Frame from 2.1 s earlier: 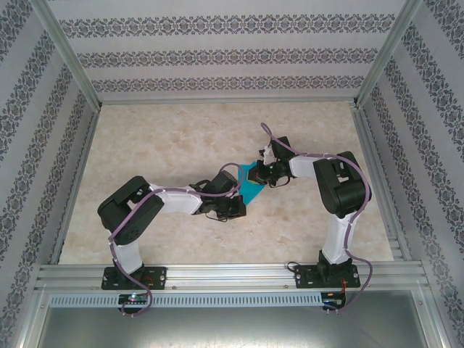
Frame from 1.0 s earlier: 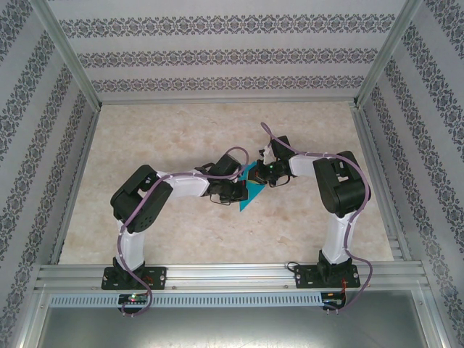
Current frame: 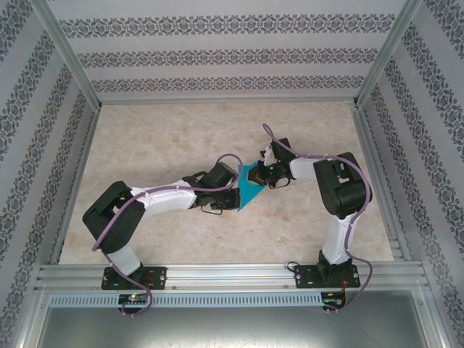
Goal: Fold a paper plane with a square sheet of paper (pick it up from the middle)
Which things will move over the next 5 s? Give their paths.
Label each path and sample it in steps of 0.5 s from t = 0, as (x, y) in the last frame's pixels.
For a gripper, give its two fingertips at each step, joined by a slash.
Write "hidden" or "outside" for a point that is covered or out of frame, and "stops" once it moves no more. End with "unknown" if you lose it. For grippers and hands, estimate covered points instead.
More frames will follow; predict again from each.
robot's left gripper: (238, 204)/(238, 204) (236, 206)/(237, 206) (235, 198)/(236, 198) (236, 201)/(237, 201) (236, 201)/(237, 201) (237, 202)/(237, 201) (236, 203)/(237, 203) (236, 204)/(237, 204) (237, 188)/(241, 188) (231, 187)/(237, 186) (214, 188)/(230, 183)
robot's right gripper: (248, 181)/(248, 181) (246, 180)/(246, 180) (246, 181)/(246, 181) (248, 182)/(248, 182) (241, 186)/(241, 186) (241, 194)/(241, 194) (247, 185)/(247, 185) (258, 167)/(259, 167) (249, 175)/(254, 178) (247, 178)/(251, 181) (240, 180)/(243, 182)

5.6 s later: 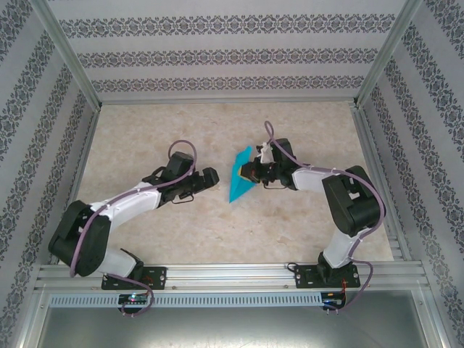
teal folded paper: (242, 174) (231, 149) (221, 147) (222, 149) (209, 148) (194, 157) (204, 172) (209, 175) (209, 175) (210, 177) (217, 184)
robot's left gripper: (195, 188)/(215, 179) (210, 180)/(221, 167) (212, 163)/(216, 152) (216, 157)/(217, 154) (211, 156)/(211, 155) (186, 167)/(187, 167) (203, 179)/(211, 182) (196, 171)/(219, 168) (168, 187)/(191, 176) (167, 187)/(188, 174) (175, 187)/(196, 175)
robot's right gripper: (239, 174)/(239, 174) (228, 150)/(228, 150) (220, 146)/(220, 146) (219, 148)/(219, 148) (237, 143)/(242, 151) (258, 153)/(272, 163) (266, 158)/(281, 168) (253, 166)/(265, 173) (206, 178)/(216, 180) (209, 187)/(219, 187) (222, 194)/(232, 192)

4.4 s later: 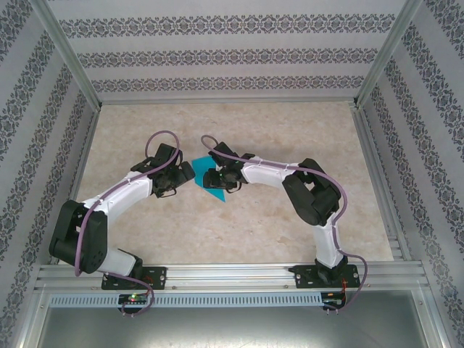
teal folded paper: (208, 175) (216, 184) (220, 184) (220, 185) (221, 184) (221, 184) (221, 184) (221, 184) (222, 184) stops
robot's left gripper: (166, 187)/(188, 174) (172, 186)/(194, 174) (183, 190)/(202, 177) (190, 191)/(208, 177) (200, 197)/(214, 185) (205, 193)/(216, 184) (208, 194)/(216, 187) (214, 191)/(219, 185) (216, 189)/(219, 184) (217, 187)/(218, 186) (218, 183)/(218, 183)
robot's right gripper: (207, 184)/(217, 185) (220, 195)/(229, 193) (221, 185)/(228, 186) (225, 185)/(231, 187) (228, 186)/(233, 187) (229, 185)/(234, 187) (229, 185)/(234, 187) (230, 185)/(234, 187) (228, 185)/(234, 187) (227, 181)/(239, 182) (222, 196)/(235, 186)

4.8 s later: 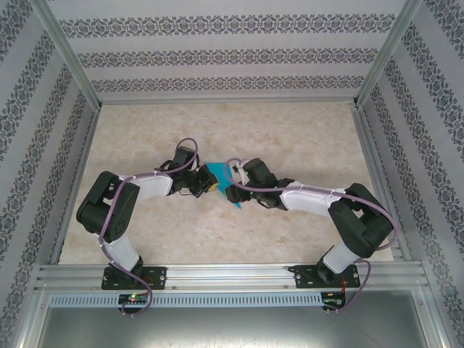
teal folded paper: (222, 181) (222, 180) (222, 181) (218, 185) (216, 186) stops
robot's left gripper: (218, 184)/(218, 184) (218, 183)/(218, 183) (217, 183)/(218, 183) (210, 181)/(214, 177) (196, 179)/(202, 172) (200, 186)/(205, 180) (205, 185)/(208, 181) (206, 183)/(209, 180) (207, 183)/(210, 180) (206, 185)/(209, 182) (203, 185)/(206, 182)
robot's right gripper: (229, 191)/(243, 185) (222, 198)/(232, 188) (223, 192)/(229, 186) (222, 190)/(223, 188) (220, 192)/(222, 191) (220, 193)/(222, 192) (215, 193)/(219, 192) (214, 193)/(219, 191) (213, 193)/(218, 192) (213, 190)/(214, 190) (213, 189)/(213, 189)

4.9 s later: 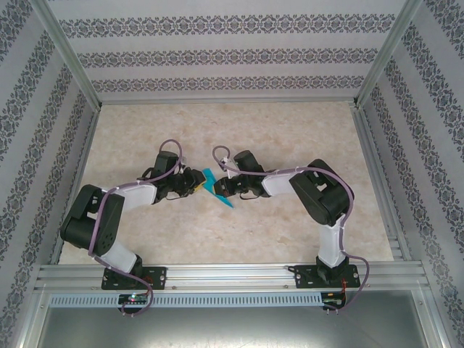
robot's right gripper: (214, 190)/(214, 190) (213, 184)/(213, 184) (214, 185)/(214, 185) (215, 187)/(216, 187) (216, 189)/(221, 189) (214, 193)/(225, 187) (216, 199)/(226, 189) (218, 195)/(226, 187) (218, 191)/(225, 185) (221, 189)/(221, 188) (220, 186)/(220, 186)

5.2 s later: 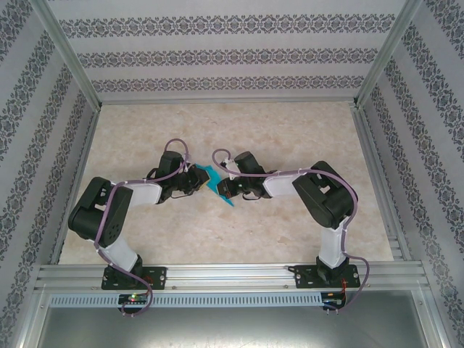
robot's left gripper: (209, 179)/(210, 178) (212, 183)/(213, 181) (211, 183)/(212, 182) (210, 184)/(211, 183) (211, 184)/(211, 183) (210, 184)/(211, 183) (207, 186)/(208, 185) (211, 185)/(213, 184) (213, 190)/(214, 189) stops
robot's right gripper: (218, 189)/(218, 189) (216, 191)/(216, 191) (215, 191)/(218, 191) (217, 191)/(219, 191) (217, 191)/(221, 191) (220, 192)/(220, 192) (220, 194)/(221, 194) (220, 195)/(221, 195) (219, 195)/(221, 195) (222, 197)/(225, 197) (224, 199)/(225, 199)

